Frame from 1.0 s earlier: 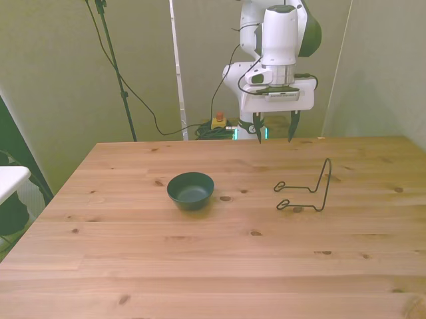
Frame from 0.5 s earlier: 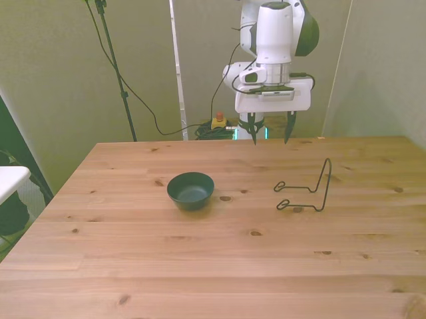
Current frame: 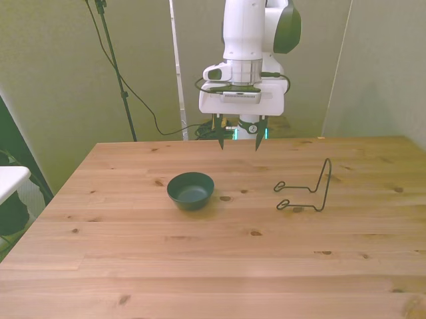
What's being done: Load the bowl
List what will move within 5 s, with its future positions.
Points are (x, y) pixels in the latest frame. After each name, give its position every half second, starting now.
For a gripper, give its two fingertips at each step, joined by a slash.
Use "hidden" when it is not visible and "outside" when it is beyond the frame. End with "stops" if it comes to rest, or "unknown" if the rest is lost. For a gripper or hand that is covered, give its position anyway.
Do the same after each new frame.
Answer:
dark green bowl: (190, 191) (190, 191) (190, 191) (190, 191) (190, 191) (190, 191) (190, 191) (194, 190) (205, 182) (224, 172) (245, 164)
gripper: (225, 145)/(255, 147) (203, 171)/(233, 175) (199, 182)/(229, 187) (203, 190)/(232, 195) (199, 191)/(227, 199) (205, 190)/(234, 196) (209, 189)/(229, 194) (215, 190)/(221, 192) (223, 187)/(223, 187) (253, 154)/(253, 154) (268, 137)/(268, 137)

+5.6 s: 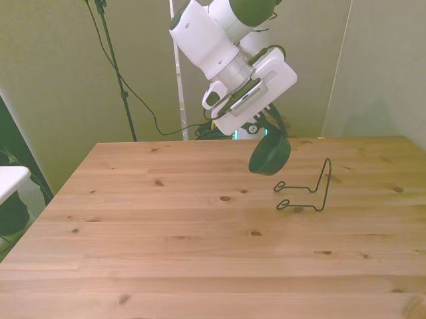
dark green bowl: (270, 154) (285, 162) (294, 168) (301, 169) (307, 173) (305, 182) (306, 183) stops
gripper: (283, 135)/(283, 135) (300, 143)/(300, 143) (303, 150)/(303, 150) (313, 149)/(313, 149) (320, 153)/(320, 153) (317, 165)/(317, 165) (319, 166)/(319, 166) (319, 166)/(319, 166) (314, 171)/(325, 163) (305, 158)/(328, 146) (282, 140)/(317, 134)

